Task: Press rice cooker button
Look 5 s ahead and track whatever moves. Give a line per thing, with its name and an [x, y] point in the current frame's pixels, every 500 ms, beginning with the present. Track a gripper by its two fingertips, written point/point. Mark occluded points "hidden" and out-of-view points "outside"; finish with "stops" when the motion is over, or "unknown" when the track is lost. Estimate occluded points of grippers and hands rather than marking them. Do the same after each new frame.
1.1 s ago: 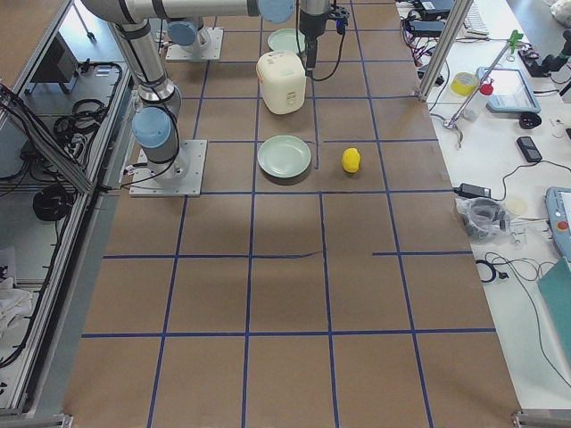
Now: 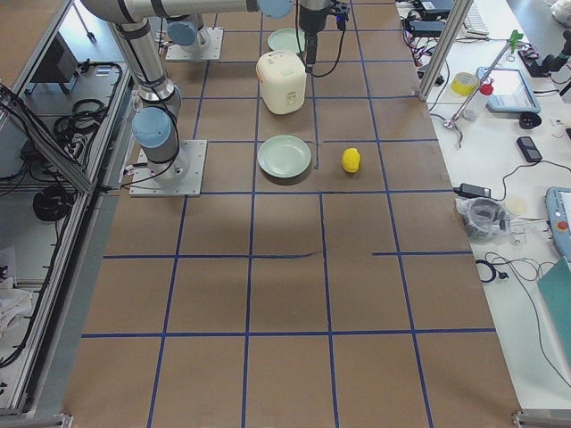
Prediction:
robot gripper: [309, 73]/[311, 73] [309, 72]/[311, 72] [306, 69]/[308, 69] [302, 67]/[305, 67] [298, 66]/[300, 66] [292, 67]/[295, 67] [290, 68]/[292, 68] stops

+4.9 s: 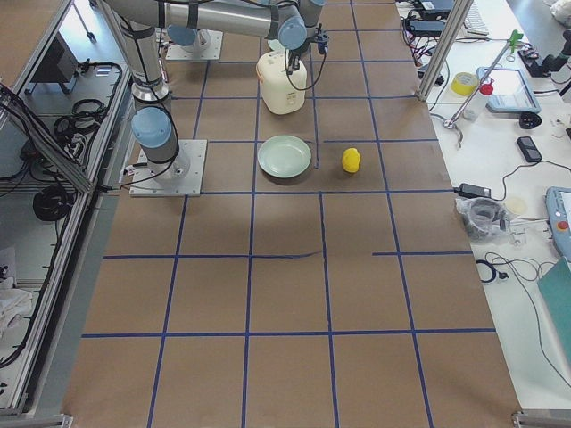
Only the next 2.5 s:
cream rice cooker with hinged lid: [282, 82] [281, 76] [281, 70] [280, 65] stops
robot gripper: [288, 75]/[291, 75] [293, 66]/[296, 66] [298, 58]/[300, 58] [303, 52]/[305, 52] [310, 62]/[313, 62] [318, 71]/[321, 71]

